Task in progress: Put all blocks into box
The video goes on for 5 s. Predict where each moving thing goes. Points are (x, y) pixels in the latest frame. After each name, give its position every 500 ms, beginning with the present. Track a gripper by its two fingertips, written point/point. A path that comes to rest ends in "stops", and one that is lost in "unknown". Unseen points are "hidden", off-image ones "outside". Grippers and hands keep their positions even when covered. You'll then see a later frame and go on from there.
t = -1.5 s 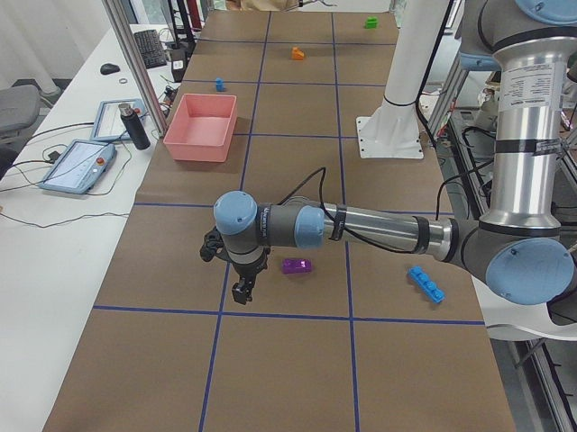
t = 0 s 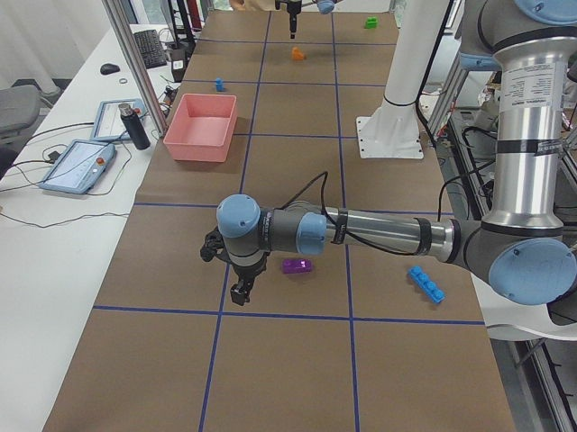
orange block: (298, 54) (298, 54) (298, 54) (293, 53) (279, 54) (245, 62) (222, 77) (213, 97) (217, 111) (219, 119) (219, 119)
robot's left gripper: (246, 300)/(262, 271) (247, 301)/(262, 273) (246, 301)/(262, 273) (247, 301)/(262, 273) (246, 301)/(262, 273) (245, 300)/(261, 271) (243, 301)/(259, 274) (239, 303)/(256, 276) (214, 275)/(233, 250) (232, 254)/(248, 231) (271, 263)/(280, 240)
robot's right gripper: (293, 40)/(292, 32) (292, 53)/(292, 45) (294, 57)/(294, 52) (295, 57)/(295, 54) (279, 54)/(278, 51) (244, 59)/(245, 56) (210, 77)/(212, 74) (207, 98)/(210, 94) (212, 107)/(218, 97) (206, 94)/(214, 84) (205, 68)/(213, 59)

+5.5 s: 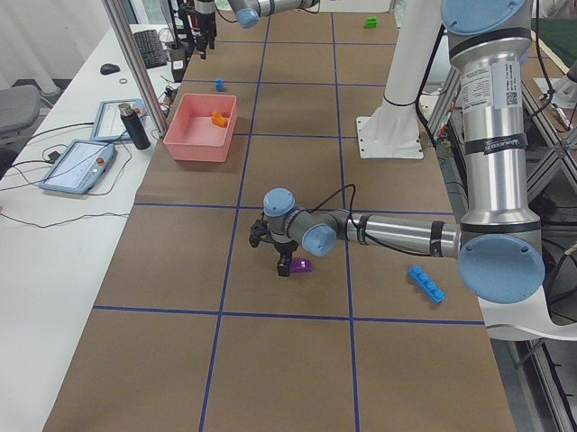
purple block: (297, 266) (290, 254) (283, 243) (267, 217) (228, 157) (214, 135) (205, 123) (212, 139) stops
robot's left gripper: (286, 274)/(293, 251) (290, 275)/(295, 259) (289, 266)/(292, 258) (259, 220)/(263, 213) (217, 152)/(221, 146) (194, 119)/(196, 113) (203, 122)/(205, 116) (204, 124)/(209, 113) (204, 120)/(210, 107) stops
robot's right gripper: (204, 60)/(212, 50) (206, 58)/(213, 49) (206, 59)/(213, 49) (208, 54)/(214, 44) (213, 49)/(216, 39) (217, 56)/(220, 46) (220, 62)/(223, 52) (223, 65)/(225, 55) (224, 78)/(226, 68) (218, 86)/(221, 76) (221, 91)/(223, 84)

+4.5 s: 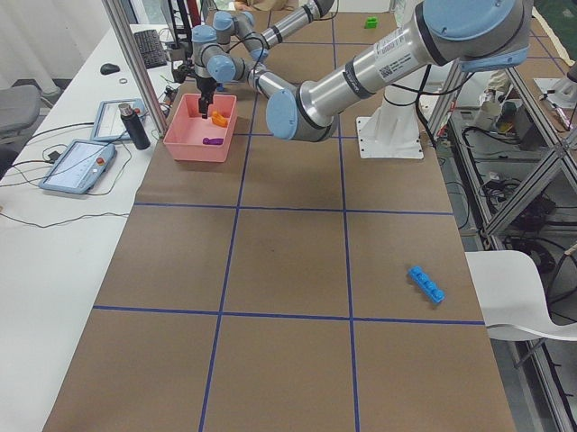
small blue block: (219, 85) hidden hidden hidden hidden (205, 115) stops
robot's left gripper: (205, 119)/(211, 105) (206, 119)/(212, 106) (207, 121)/(213, 107) (207, 125)/(214, 111) (204, 132)/(213, 117) (218, 159)/(227, 142) (269, 203)/(277, 184) (331, 230)/(341, 212) (372, 258)/(387, 242) (398, 273)/(415, 258) (417, 277)/(434, 263)
robot's right gripper: (218, 86)/(222, 76) (221, 91)/(223, 85) (208, 83)/(210, 79) (190, 79)/(194, 77) (188, 89)/(194, 85) (191, 82)/(201, 73) (202, 62)/(211, 54) (220, 48)/(227, 39) (226, 43)/(232, 34) stops

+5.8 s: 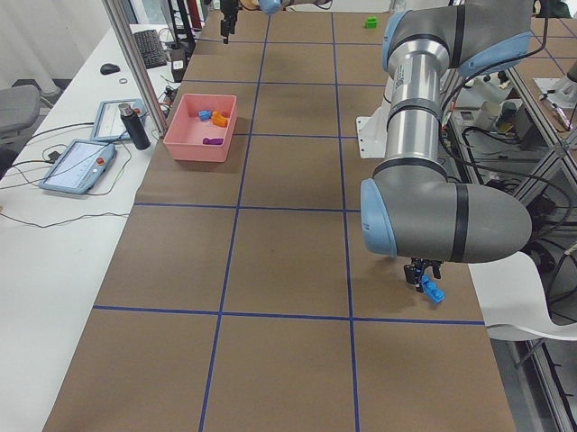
long blue block: (426, 283) (425, 276) (424, 268) (413, 250) (369, 202) (326, 154) (282, 121) (245, 107) (211, 96) (210, 107) (210, 118)
robot's left gripper: (419, 292)/(436, 279) (421, 292)/(436, 280) (424, 287)/(433, 281) (412, 260)/(417, 254) (367, 209)/(370, 202) (327, 164)/(329, 156) (280, 127)/(281, 120) (235, 104)/(235, 98) (211, 105)/(211, 99) (209, 109)/(210, 99) (215, 111)/(218, 95)
robot's right gripper: (226, 44)/(232, 35) (227, 45)/(233, 36) (227, 46)/(233, 36) (227, 46)/(233, 37) (229, 45)/(234, 36) (241, 41)/(243, 31) (263, 30)/(262, 20) (281, 21)/(278, 12) (299, 20)/(296, 11) (312, 22)/(310, 14) (332, 21)/(330, 13)

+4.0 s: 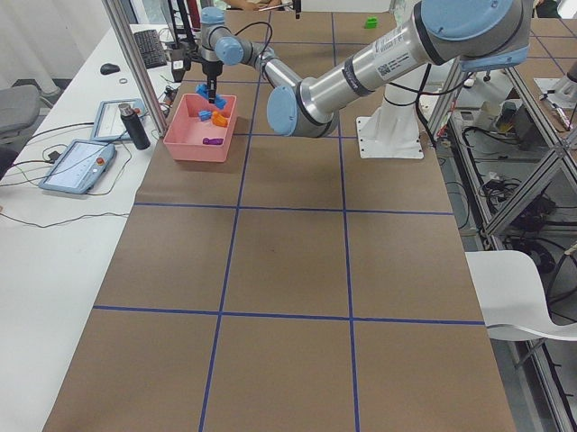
long blue block: (211, 95) (210, 106) (210, 117) (209, 129) (209, 129) (209, 129) (209, 129) (209, 129) (209, 129) (209, 129) hidden
green block: (371, 23) (371, 23) (371, 23) (371, 23) (371, 23) (370, 22) (369, 22) (368, 21) (354, 17) (330, 11) (297, 4)
robot's left gripper: (212, 104)/(212, 98) (209, 109)/(210, 100) (215, 110)/(218, 95) (211, 131)/(222, 117) (207, 156)/(223, 142) (208, 156)/(224, 142) (209, 157)/(225, 143) (210, 157)/(226, 143) (211, 158)/(228, 144) (219, 173)/(235, 158) (206, 188)/(223, 171)
robot's right gripper: (298, 20)/(295, 11) (312, 22)/(309, 14) (331, 21)/(328, 13) (352, 20)/(348, 13) (364, 23)/(360, 16) (373, 24)/(369, 17) (375, 25)/(371, 19) (373, 23)/(371, 20) (364, 21)/(362, 18) (335, 15)/(333, 11) (299, 3)/outside

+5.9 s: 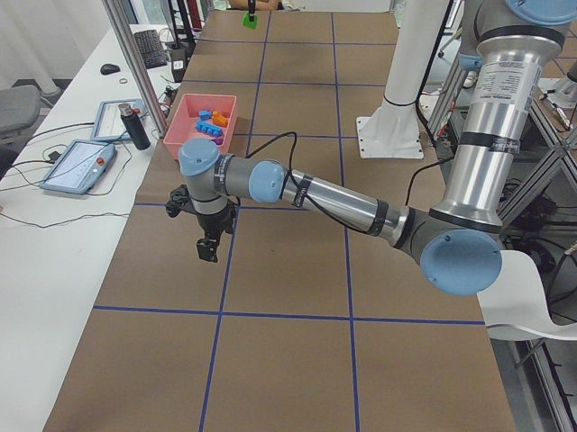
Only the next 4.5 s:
green block: (250, 21) (228, 49) (207, 78) (198, 104) (201, 129) (202, 139) stops
robot's left gripper: (213, 260)/(228, 234) (223, 267)/(238, 240) (225, 269)/(239, 241) (225, 269)/(240, 241) (227, 271)/(241, 243) (230, 275)/(243, 246) (241, 290)/(253, 260) (262, 321)/(274, 288) (257, 319)/(269, 285) (248, 311)/(261, 278)
robot's right gripper: (253, 21)/(253, 18) (227, 49)/(228, 45) (203, 79)/(205, 75) (198, 104)/(200, 100) (200, 118)/(207, 109) (199, 104)/(206, 93) (209, 60)/(212, 50) (229, 30)/(230, 22) (264, 11)/(264, 3) (293, 8)/(293, 0)

